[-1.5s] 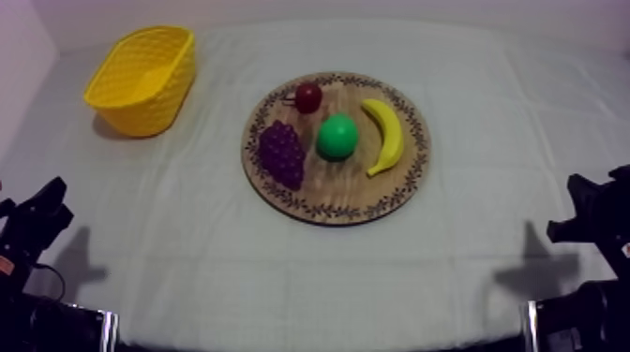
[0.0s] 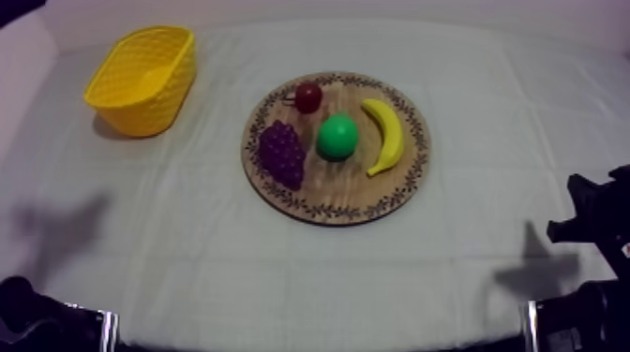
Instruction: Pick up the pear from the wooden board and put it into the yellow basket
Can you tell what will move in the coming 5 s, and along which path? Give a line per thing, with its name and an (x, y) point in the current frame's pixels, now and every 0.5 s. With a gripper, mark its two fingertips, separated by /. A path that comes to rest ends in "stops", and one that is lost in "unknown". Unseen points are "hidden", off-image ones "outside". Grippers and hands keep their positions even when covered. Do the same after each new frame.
green pear: (337, 137) (337, 137) (337, 137) (337, 137) (337, 137) (335, 137) (298, 111) (201, 46) (156, 42) (150, 75) (159, 81)
robot's left gripper: (51, 5)/(54, 2) (252, 17)/(257, 15) (311, 128)/(323, 129) (284, 129)/(361, 133) (296, 135)/(366, 144) (302, 137)/(355, 145) (311, 119)/(354, 128) (191, 31)/(238, 27) (121, 65)/(158, 57) (142, 90)/(175, 83) (145, 79)/(162, 75)

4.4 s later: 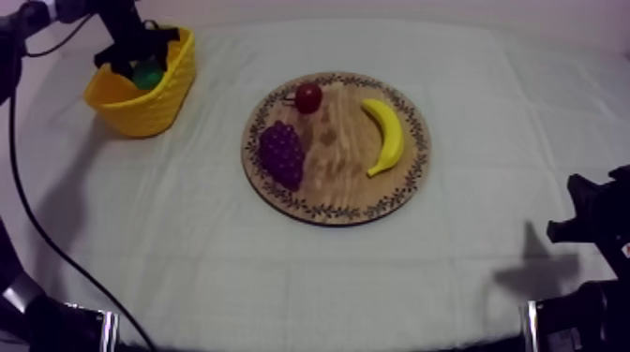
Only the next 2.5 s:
green pear: (148, 73) (158, 81) (164, 80) stops
robot's left gripper: (138, 86)/(171, 79) (141, 86)/(171, 80) (121, 48)/(122, 48) (40, 101)/(40, 101) (57, 188)/(57, 188) (61, 185)/(61, 185)

